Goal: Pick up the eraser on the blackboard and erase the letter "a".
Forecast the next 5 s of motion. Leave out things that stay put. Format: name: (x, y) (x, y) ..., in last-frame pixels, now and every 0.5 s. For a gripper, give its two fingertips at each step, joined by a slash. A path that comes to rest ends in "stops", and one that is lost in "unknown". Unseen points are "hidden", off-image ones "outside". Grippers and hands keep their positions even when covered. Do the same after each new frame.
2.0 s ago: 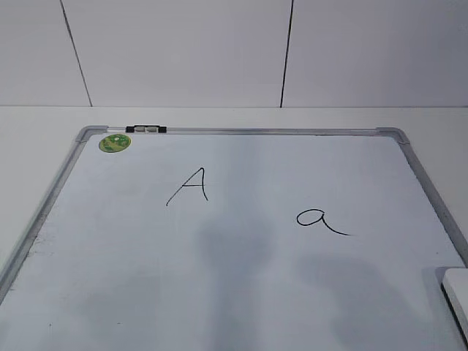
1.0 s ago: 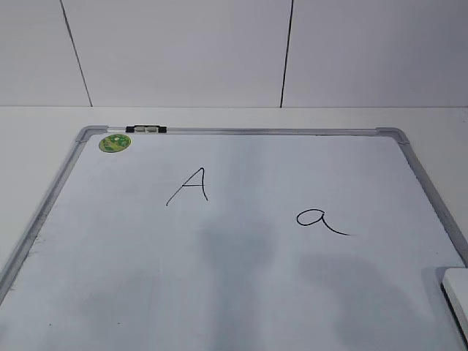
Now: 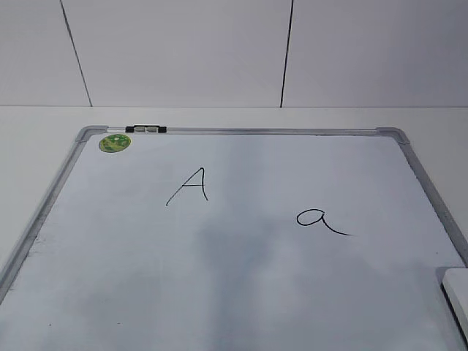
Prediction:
right gripper: outside outside outside outside outside outside outside outside (464, 322)/(467, 319) (462, 326)/(467, 323) (460, 331)/(467, 327)

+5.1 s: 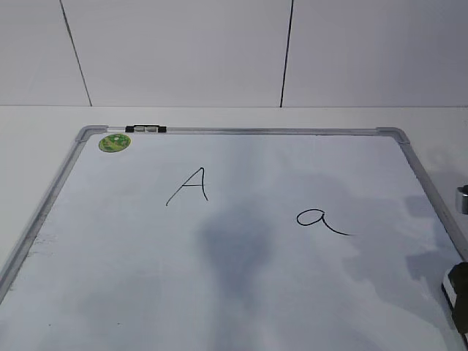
white eraser: (464, 304) (464, 304) (464, 302) (465, 277) (467, 268) (467, 262) stops
left gripper: outside outside outside outside outside outside outside outside outside (15, 210)/(0, 210) (23, 218)/(1, 218)
right gripper: (460, 332)/(467, 328) (460, 332)/(467, 328) (460, 330)/(467, 325) (467, 302)/(467, 298) outside outside outside outside outside outside outside

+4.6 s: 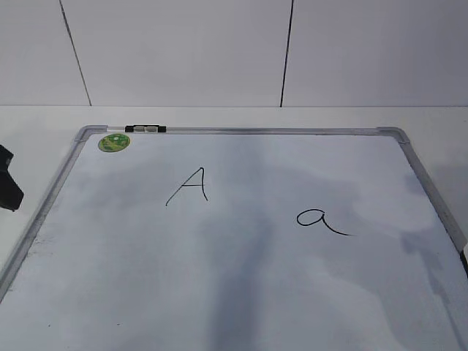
white eraser: (467, 260) (466, 260) (466, 260) (466, 259) (450, 250) (412, 230) (374, 211) (352, 208) (341, 215) (296, 241) (339, 216)
left gripper: (15, 210)/(0, 210) (25, 219)/(2, 219) (31, 228)/(7, 228) (33, 233)/(18, 233) (33, 233)/(24, 233) stops
right gripper: outside outside outside outside outside outside (333, 201)/(382, 190) (327, 208)/(374, 194) (316, 219)/(361, 200) (270, 245)/(314, 219) (314, 219)/(358, 200)

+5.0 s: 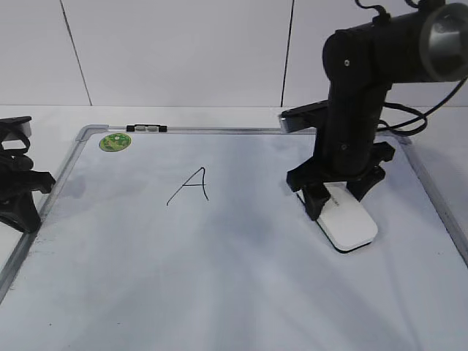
white eraser: (339, 216) (323, 223) (323, 223) (341, 213) (376, 202) (407, 213) (437, 222) (438, 219) (440, 216) stops
right gripper: (314, 219)/(358, 200) (298, 228)/(341, 205) (297, 228)/(341, 205) (315, 216)/(360, 196) (350, 202)/(398, 184) (379, 210)/(435, 192) (407, 217)/(467, 199) (407, 214)/(467, 196) (408, 211)/(467, 193) (408, 210)/(467, 193) (407, 211)/(465, 200)

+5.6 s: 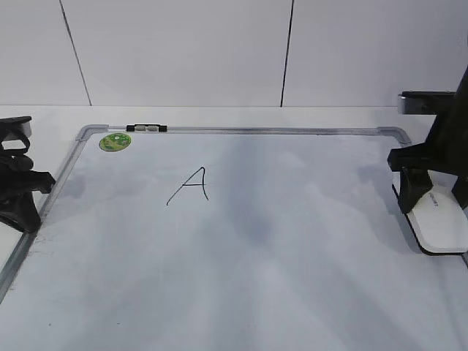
left gripper: (35, 232)/(26, 233) (35, 232)/(26, 233) (35, 232)/(26, 233) (35, 232)/(26, 233) (35, 232)/(26, 233) (35, 232)/(26, 233) (33, 214)/(8, 214) outside outside outside outside
right gripper: (404, 213)/(463, 208) (412, 215)/(467, 209) (411, 217)/(465, 212) (408, 219)/(462, 216) (407, 212)/(462, 210) (411, 191)/(465, 190) (425, 158)/(467, 157) outside outside outside outside

